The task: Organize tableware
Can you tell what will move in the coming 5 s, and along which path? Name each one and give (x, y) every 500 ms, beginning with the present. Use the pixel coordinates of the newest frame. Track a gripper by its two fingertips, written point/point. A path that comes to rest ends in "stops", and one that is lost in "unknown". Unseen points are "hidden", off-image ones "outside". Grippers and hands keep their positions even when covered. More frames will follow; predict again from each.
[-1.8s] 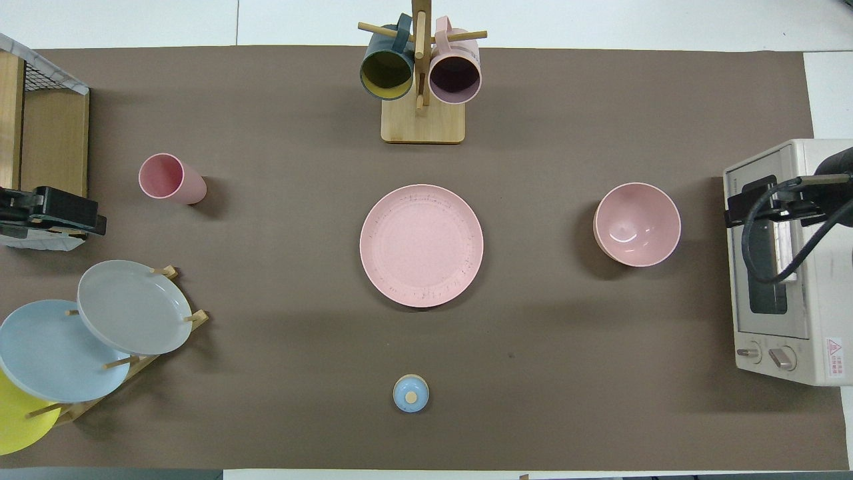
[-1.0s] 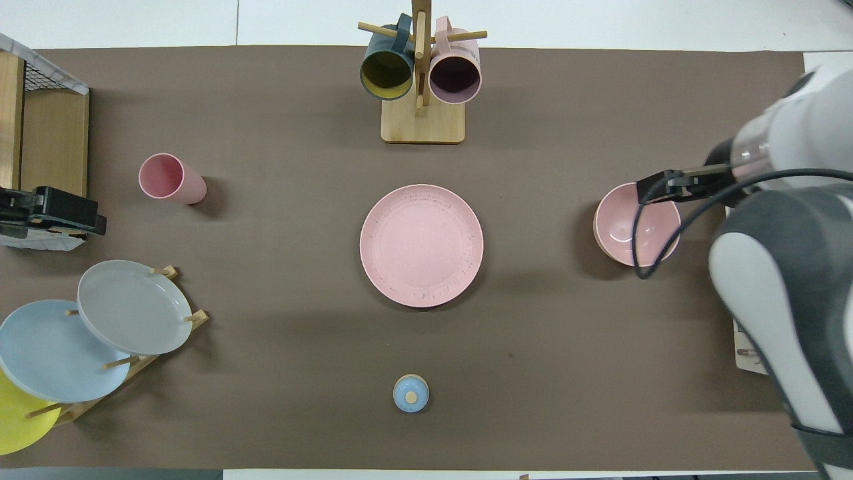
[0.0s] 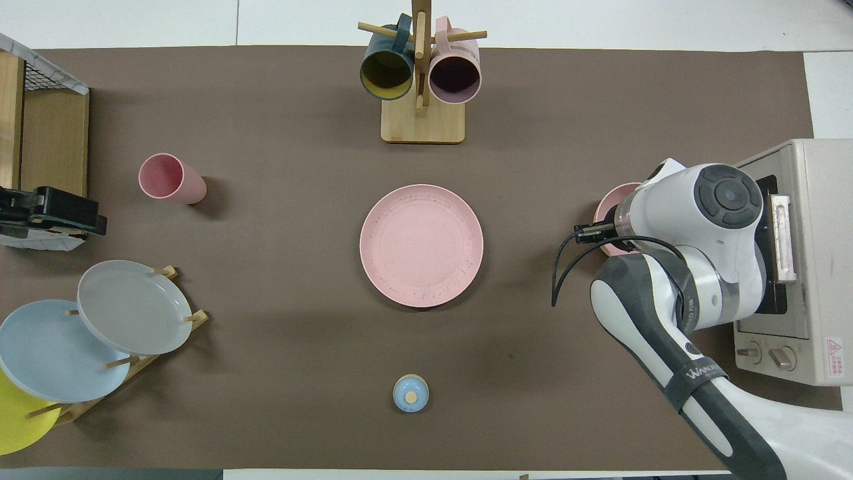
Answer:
pink bowl: (637, 224) (637, 224) (636, 226) (532, 239) (436, 251) (425, 250) (424, 250) hidden (424, 251) stops
pink cup: (172, 179) (172, 179) (172, 179) (172, 179) (172, 179) (172, 179) (172, 179) (172, 179) (164, 172) (187, 162) (320, 190)
robot's left gripper: (97, 225)/(22, 228) (98, 225)/(23, 228) (98, 225)/(24, 228) (103, 204)/(30, 207) (165, 175)/(107, 180) (193, 160)/(141, 166) (204, 160)/(154, 165) (204, 168)/(167, 171) (185, 169)/(183, 169) (179, 152)/(176, 152) (358, 179)/(355, 180)
robot's right gripper: (607, 234)/(582, 237) (602, 234)/(585, 237) (598, 235)/(596, 236) (512, 232)/(510, 232) (384, 257)/(382, 257) (389, 244)/(386, 244) (387, 247)/(385, 247) (397, 244)/(376, 242) (485, 195)/(425, 194) (681, 179)/(608, 186) (742, 215)/(671, 219)

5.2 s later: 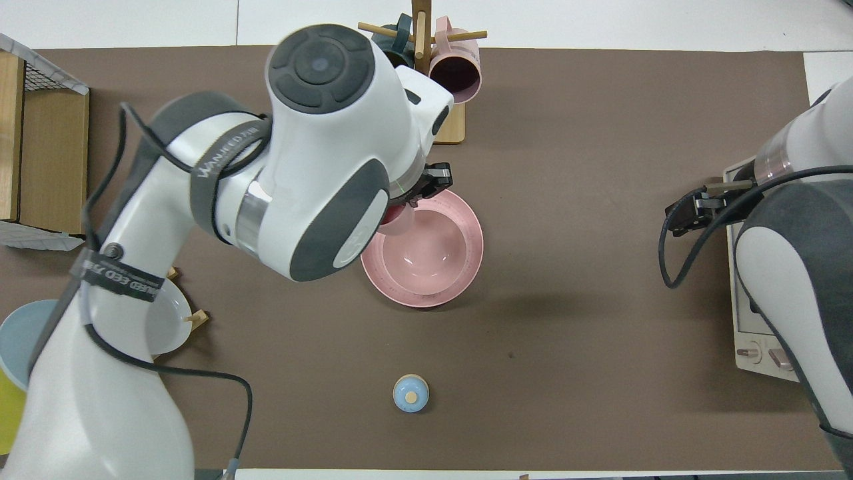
pink cup: (392, 209) hidden hidden hidden hidden (420, 241) stops
robot's left gripper: (408, 197)/(405, 198) (424, 204)/(422, 205) (424, 207)/(422, 208) (434, 220)/(431, 220) (436, 232)/(434, 233) (448, 232)/(423, 238) (410, 195)/(353, 212) (168, 179)/(95, 192) (100, 204)/(28, 207) (105, 220)/(32, 221) (102, 239)/(25, 240)
robot's right gripper: (746, 224)/(676, 229) (761, 223)/(692, 226) (789, 216)/(719, 216) (815, 214)/(741, 213) (825, 215)/(751, 212) stops

